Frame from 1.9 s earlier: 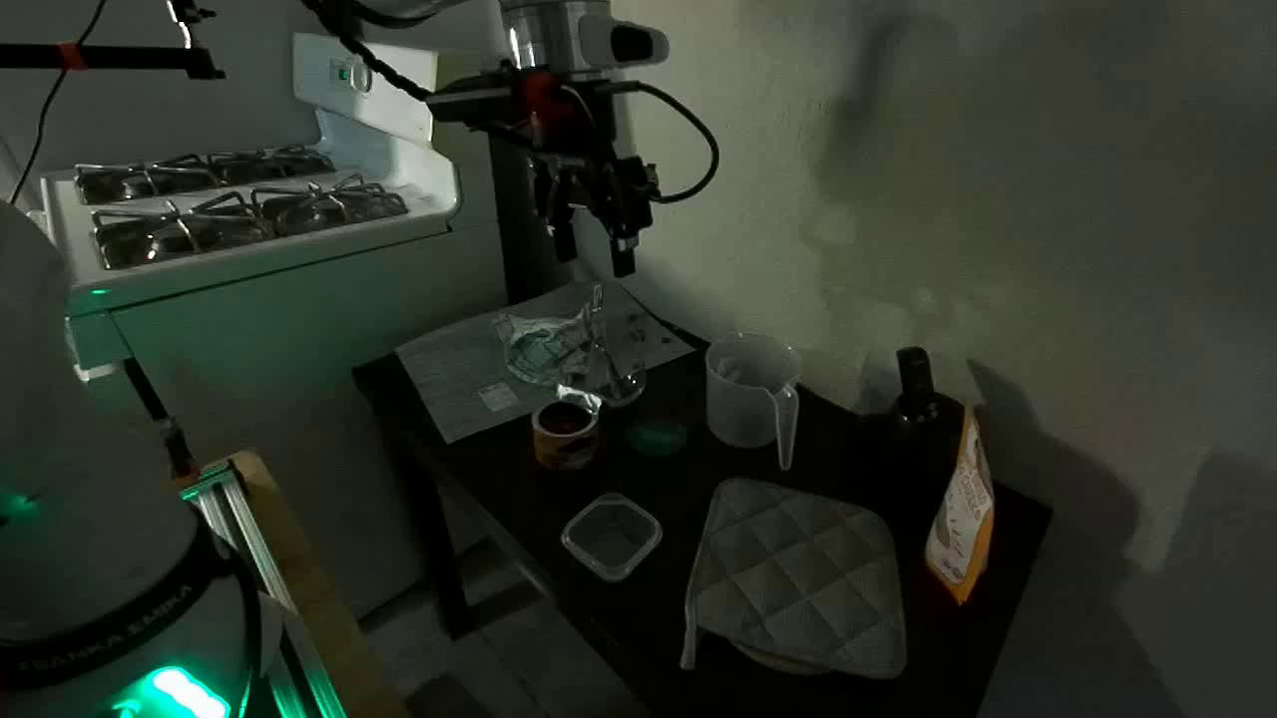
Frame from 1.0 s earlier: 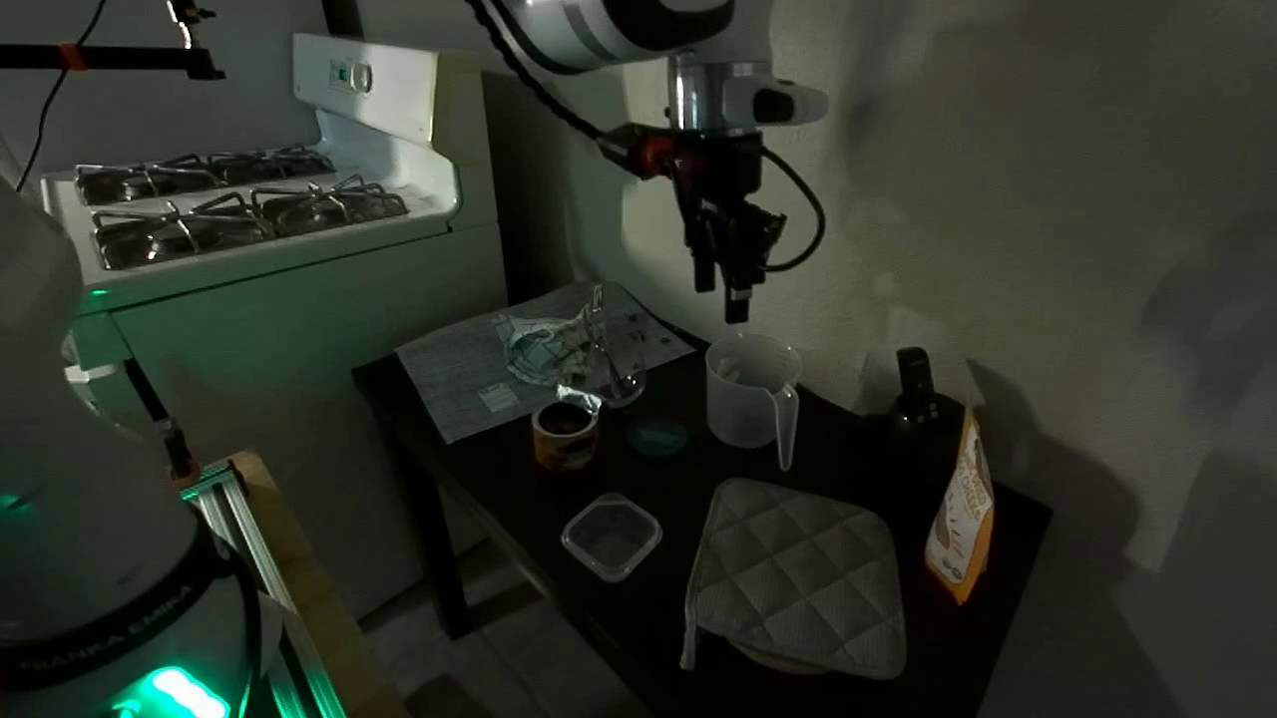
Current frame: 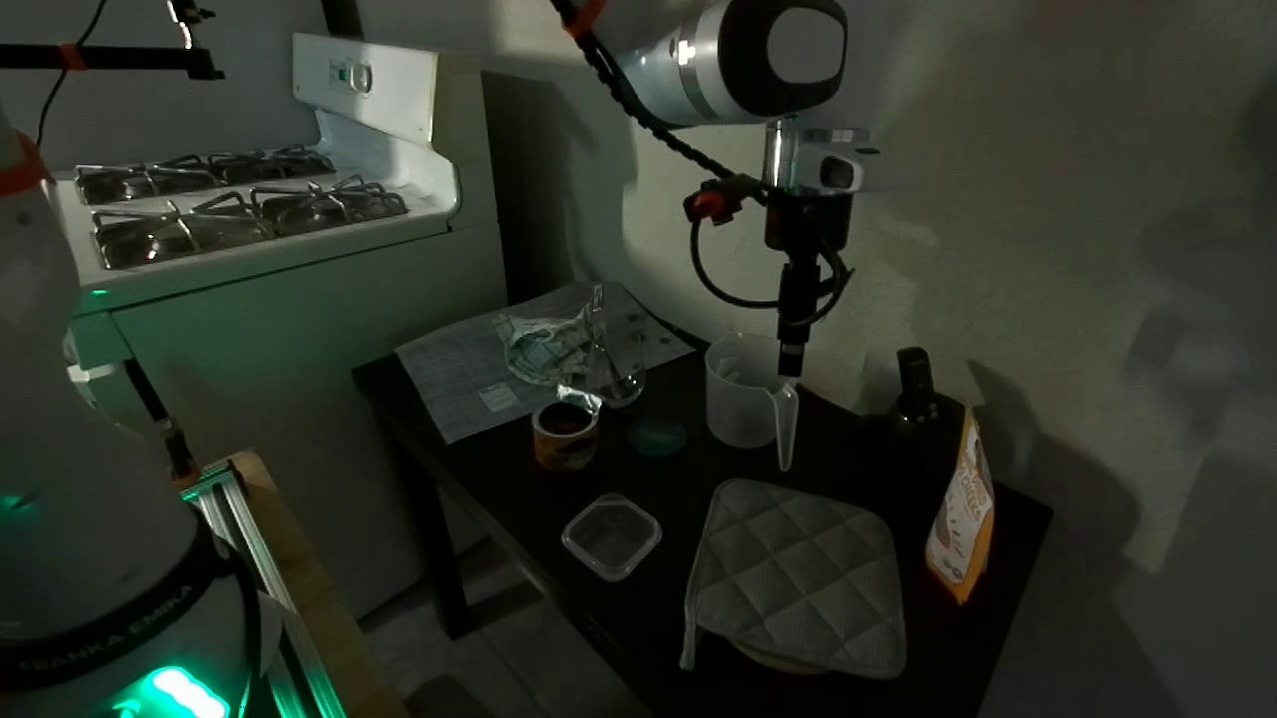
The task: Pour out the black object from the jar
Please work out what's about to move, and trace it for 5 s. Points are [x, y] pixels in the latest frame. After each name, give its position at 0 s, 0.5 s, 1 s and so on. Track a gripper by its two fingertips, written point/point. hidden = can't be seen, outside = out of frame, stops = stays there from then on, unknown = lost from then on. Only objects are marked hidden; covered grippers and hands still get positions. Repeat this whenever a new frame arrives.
gripper: [794, 375]/[797, 344] [783, 410]/[802, 377] [776, 408]/[799, 377] [748, 386]/[780, 362] [763, 393]/[799, 370] [774, 410]/[814, 387] [771, 406]/[822, 393] [783, 398]/[813, 397] [799, 396]/[802, 396] [785, 385]/[809, 376] [791, 391]/[820, 364]

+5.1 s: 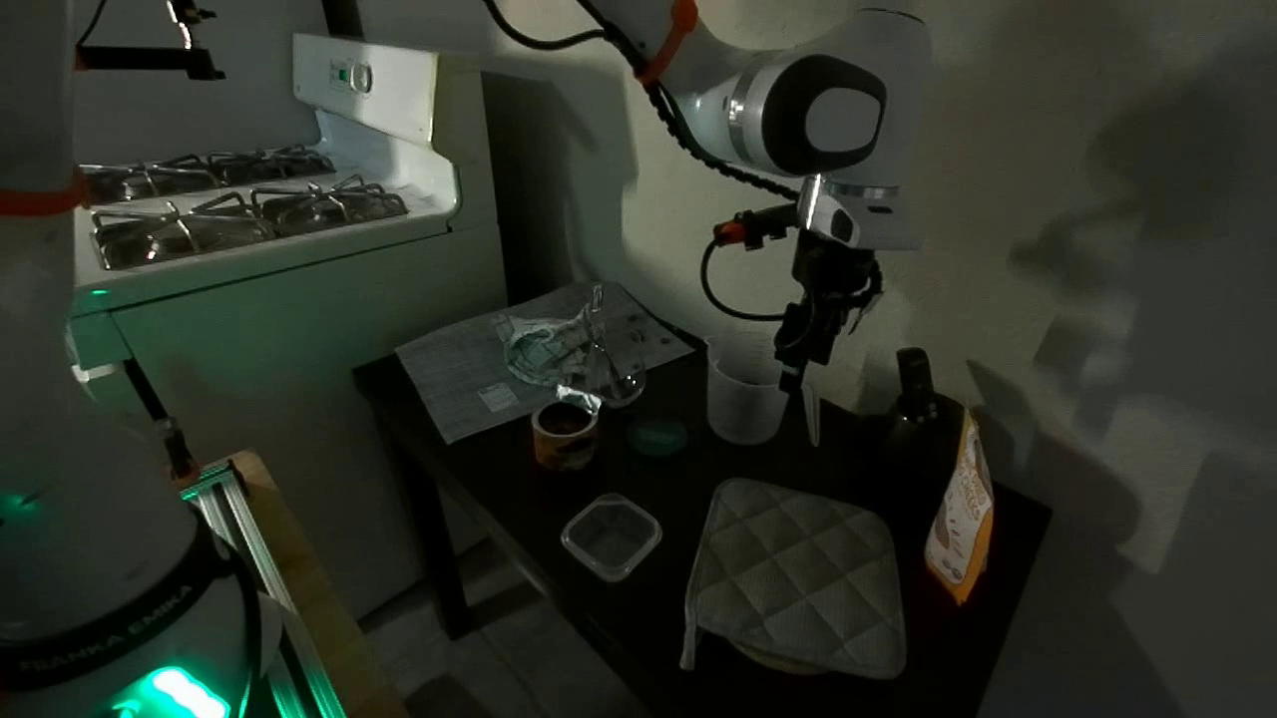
translucent plastic measuring jug: [754, 387] [754, 387] [754, 387] [754, 387] [755, 385] [773, 369] [793, 325] [803, 295] [821, 288] [834, 261] [847, 216]
small black object: [748, 415] [748, 415] [748, 415] [748, 415] [749, 414] [767, 397] [794, 356] [813, 338] [833, 341] [851, 317] [862, 270]
gripper: [793, 392]/[820, 365] [804, 395]/[827, 367] [807, 394]/[828, 367] [801, 400]/[818, 379] [800, 395]/[807, 385] [822, 376]/[830, 365] [853, 279]/[863, 275] [828, 206]/[848, 206] [838, 213]/[859, 212] [856, 182]/[879, 187] [828, 114]/[848, 127]

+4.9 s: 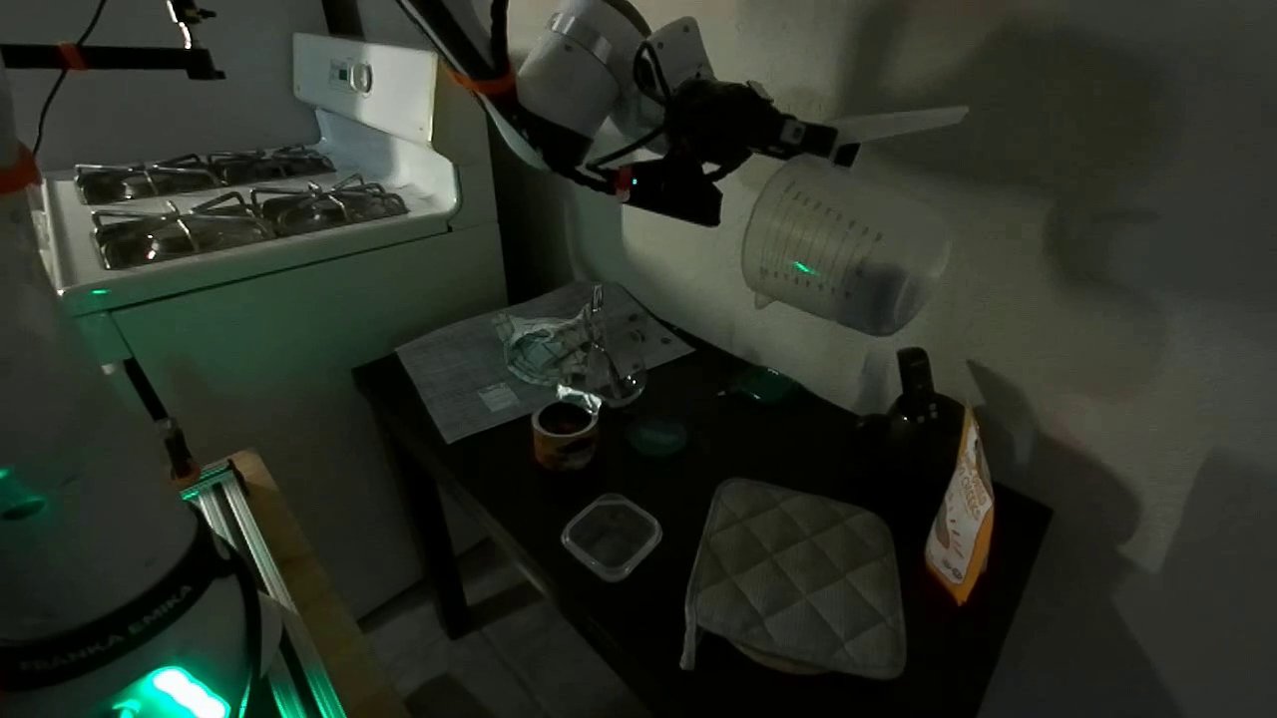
translucent plastic measuring jug: [844, 241] [855, 152] [861, 144] [841, 218] [820, 303] [796, 262] [824, 310] [836, 365] [808, 392] [784, 401] [759, 420]
small black object: [864, 299] [841, 211] [653, 383] [705, 417] stops
gripper: [836, 135]/[857, 147] [821, 58]/[839, 77] [828, 50]/[847, 69] [840, 100]/[866, 118] [836, 177]/[871, 193] [767, 105]/[825, 116] [792, 149]/[842, 155] [848, 279]/[875, 279] [839, 308]/[856, 313] [840, 307]/[857, 312] [777, 363]/[798, 363]

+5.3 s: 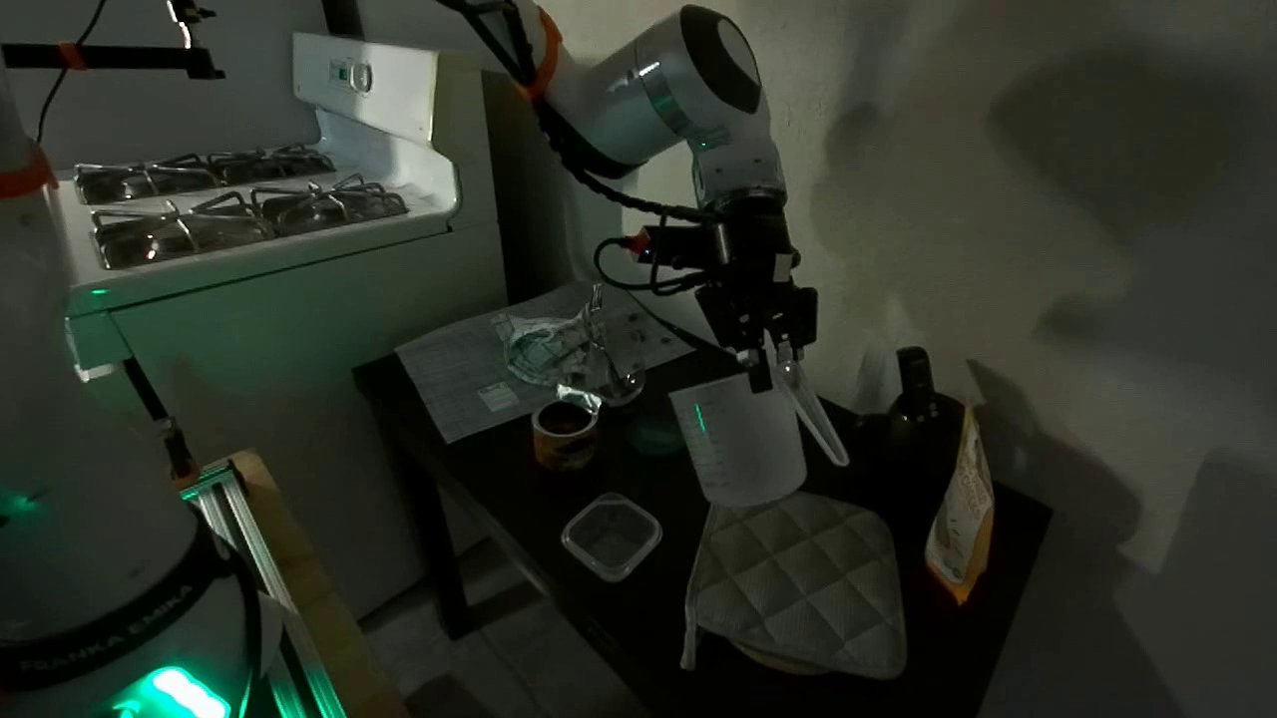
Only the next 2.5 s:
translucent plastic measuring jug: [744, 437] [755, 442] [744, 421] [771, 399] [790, 393] [777, 406]
gripper: [770, 391]/[796, 390] [768, 425]/[802, 425] [751, 409]/[784, 411] [764, 388]/[796, 396] [773, 386]/[803, 395] [761, 401]/[789, 410]

